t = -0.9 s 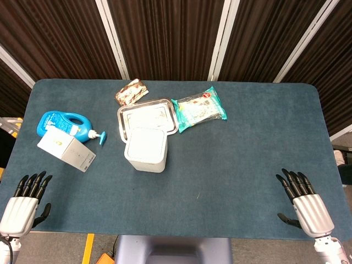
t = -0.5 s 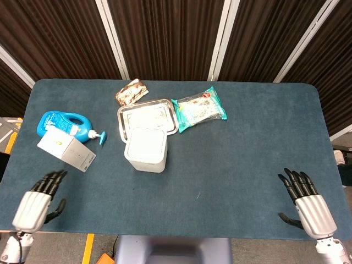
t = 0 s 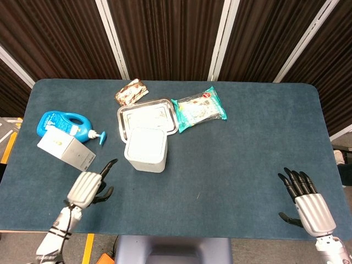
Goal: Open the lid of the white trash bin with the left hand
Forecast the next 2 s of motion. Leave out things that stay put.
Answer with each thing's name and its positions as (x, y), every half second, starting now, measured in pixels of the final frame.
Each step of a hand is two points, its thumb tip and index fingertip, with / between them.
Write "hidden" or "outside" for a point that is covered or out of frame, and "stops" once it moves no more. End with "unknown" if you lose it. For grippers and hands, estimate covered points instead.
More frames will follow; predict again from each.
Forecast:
white trash bin: (146, 150) (146, 150) (146, 149) (147, 141) (147, 141)
left hand: (112, 187)/(117, 160) (125, 182)/(130, 154) (131, 178)/(139, 150) (117, 182)/(126, 154) (57, 206)/(61, 178)

